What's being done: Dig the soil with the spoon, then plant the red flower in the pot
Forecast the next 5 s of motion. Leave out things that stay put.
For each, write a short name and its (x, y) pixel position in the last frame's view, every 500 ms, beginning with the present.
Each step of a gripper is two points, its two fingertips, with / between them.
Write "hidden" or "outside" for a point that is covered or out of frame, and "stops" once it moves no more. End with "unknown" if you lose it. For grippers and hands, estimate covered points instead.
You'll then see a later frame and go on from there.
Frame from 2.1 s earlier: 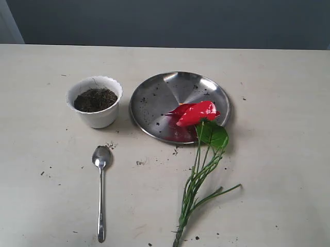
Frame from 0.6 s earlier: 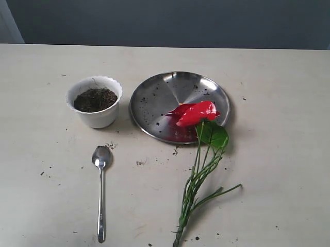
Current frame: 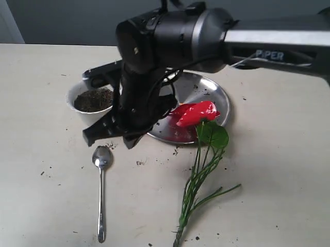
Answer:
metal spoon: (102, 189) (102, 189) (102, 189) (102, 189) (102, 189) (102, 189) (102, 189) (103, 189) (105, 189) (107, 189) (109, 188)
robot's right gripper: (130, 142)/(130, 142) (88, 172)/(113, 159) (86, 186)/(111, 175) (83, 177)/(108, 165) (86, 198)/(111, 184) (85, 197)/(110, 184) (86, 198)/(111, 185) (87, 198)/(111, 185) (85, 197)/(110, 185) (102, 196)/(110, 192) (112, 199)/(114, 198)

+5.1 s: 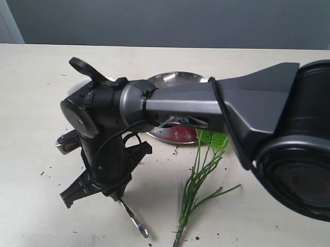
metal spoon: (110, 188) hidden hidden hidden (119, 75) (117, 72) (115, 67) (117, 73) (113, 64) (115, 68) (121, 69)
robot's right gripper: (113, 198)/(115, 197) (131, 131)/(133, 129) (108, 48)/(107, 46) (129, 40)/(128, 39) (126, 54)/(124, 53) (120, 68)/(119, 67) (121, 57)/(120, 56) (118, 73)/(117, 72) (116, 41)/(114, 40) (118, 70)/(116, 69) (118, 61)/(117, 59)

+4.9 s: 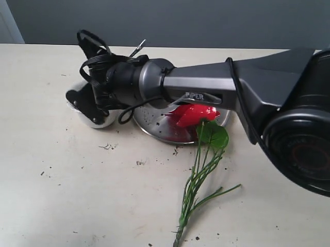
metal spoon: (114, 73) (147, 55) (144, 81) (145, 99) (161, 106) (164, 108) stops
round steel plate: (180, 108) (180, 108) (180, 108) (182, 106) (186, 104) stops
robot's right gripper: (117, 71)/(116, 69) (151, 57)/(152, 55) (139, 79)/(141, 78) (137, 102)/(139, 102) (159, 99)/(161, 99) (163, 102)/(164, 103) (152, 72)/(169, 74) (201, 134)/(224, 137) (190, 154)/(211, 160) (191, 162)/(212, 167) (193, 169)/(207, 173)

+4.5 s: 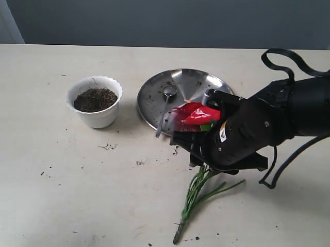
red flower with green stems: (204, 162) (202, 160) (200, 158) (173, 108) (139, 46) (110, 3) (94, 8) (87, 18) (81, 22) (76, 25) (74, 25)
robot's right gripper: (191, 162)/(212, 167) (193, 169)/(207, 173) (199, 166)/(200, 166) (198, 120)/(199, 120) (162, 54)/(163, 54) outside (92, 21)/(93, 20) (89, 44)/(90, 43) (83, 44)/(84, 43) (81, 52)/(81, 51) (78, 49)/(79, 48)

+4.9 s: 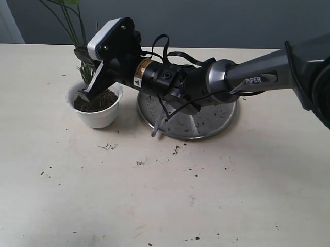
red flower with green stems: (75, 25) (71, 27) (67, 29) (61, 33) (56, 38) (52, 43) (48, 48) (50, 42) (48, 46) (50, 47) (51, 45)
robot's right gripper: (79, 50)/(79, 49) (78, 50)/(79, 49) (82, 57)/(83, 56) (81, 63)/(82, 62) (88, 72)/(89, 72) (93, 73)/(94, 72) (84, 83)/(85, 82) (99, 94)/(100, 93) (106, 95)/(107, 94) (110, 91)/(110, 91) (105, 90)/(120, 85)

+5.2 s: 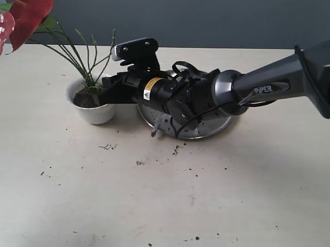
red flower with green stems: (53, 43) (38, 62) (24, 82) (23, 83) (23, 83) (28, 71) (34, 55) (42, 43) (42, 69) (48, 62) (57, 49)
robot's right gripper: (105, 81)/(121, 76) (113, 63)/(129, 59) (96, 69)/(112, 61) (48, 73)/(75, 54) (45, 82)/(65, 68) (76, 62)/(79, 61) (91, 65)/(94, 64) (107, 68)/(109, 68) (117, 88)/(120, 87) (122, 82)/(124, 81) (126, 81)/(129, 80)

